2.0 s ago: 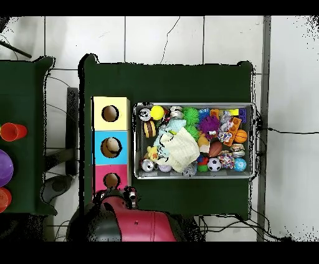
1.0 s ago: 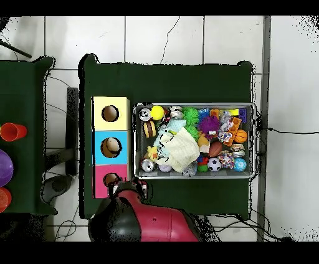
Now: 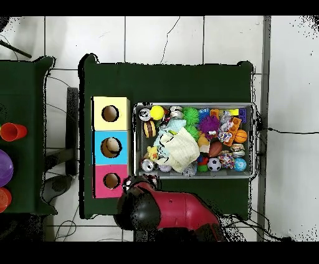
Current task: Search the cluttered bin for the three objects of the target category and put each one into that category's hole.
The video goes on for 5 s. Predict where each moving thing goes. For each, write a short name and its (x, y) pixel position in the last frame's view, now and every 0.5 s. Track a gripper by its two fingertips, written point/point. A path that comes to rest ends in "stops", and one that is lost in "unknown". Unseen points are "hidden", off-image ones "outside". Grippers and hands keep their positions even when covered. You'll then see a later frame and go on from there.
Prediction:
right gripper: (137, 177)/(151, 177) (145, 179)/(158, 177) (158, 177)/(171, 174) (163, 179)/(175, 176) (160, 182)/(172, 178) (159, 181)/(172, 176) (162, 177)/(173, 171) (166, 177)/(178, 171) (167, 177)/(178, 171) (164, 177)/(175, 171) (162, 177)/(173, 171)

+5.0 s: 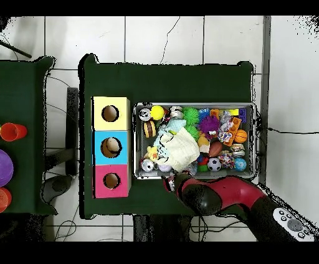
right gripper: (162, 177)/(173, 171) (167, 176)/(178, 171) (171, 176)/(183, 170) (171, 177)/(183, 172) (170, 179)/(182, 173) (167, 180)/(179, 174) (167, 178)/(179, 172) (168, 177)/(179, 172) (169, 178)/(180, 173) (171, 175)/(182, 170) (174, 171)/(184, 163)

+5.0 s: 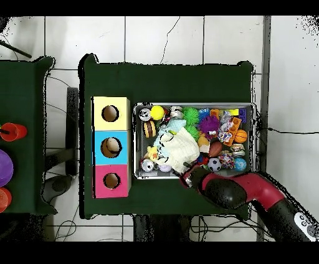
orange plastic cup: (13, 132) (14, 133) (17, 136) (24, 141) (23, 143) (19, 142) (12, 135) hidden hidden hidden hidden
right gripper: (174, 171)/(184, 163) (174, 172)/(181, 161) (176, 173)/(183, 161) (180, 174)/(186, 163) (180, 175)/(187, 163) (180, 174)/(186, 163) (180, 174)/(186, 162) (182, 173)/(188, 162) (185, 169)/(189, 163) (187, 168)/(190, 164) (187, 173)/(190, 169)
left gripper: (9, 133)/(1, 140) (16, 137)/(7, 143) (17, 141)/(11, 145) (20, 144)/(15, 147) (18, 145)/(15, 148) (14, 145)/(11, 148) (6, 138)/(3, 142) outside outside outside outside

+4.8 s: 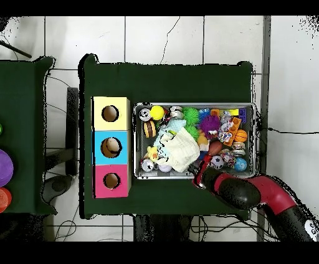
right gripper: (188, 170)/(191, 166) (185, 177)/(188, 173) (180, 180)/(183, 175) (177, 180)/(179, 175) (177, 185)/(181, 177) (177, 189)/(182, 178) (176, 190)/(182, 177) (177, 188)/(184, 175) (180, 183)/(187, 170) (185, 178)/(192, 165) (188, 175)/(195, 163)

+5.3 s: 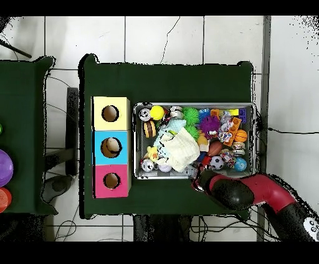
right gripper: (188, 177)/(195, 165) (184, 174)/(190, 162) (181, 172)/(187, 161) (179, 171)/(187, 161) (179, 171)/(187, 161) (179, 171)/(187, 161) stops

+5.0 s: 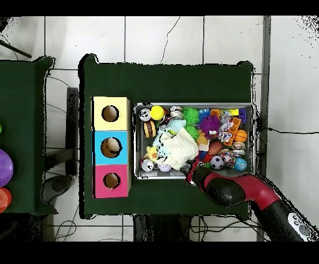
right gripper: (180, 169)/(188, 161) (181, 169)/(188, 161) (182, 169)/(188, 162) (184, 169)/(188, 165) (181, 174)/(185, 170) (176, 177)/(180, 172) (172, 177)/(176, 173) (156, 174)/(161, 170) (140, 182)/(145, 179) (138, 194)/(143, 192) (147, 202)/(152, 199)

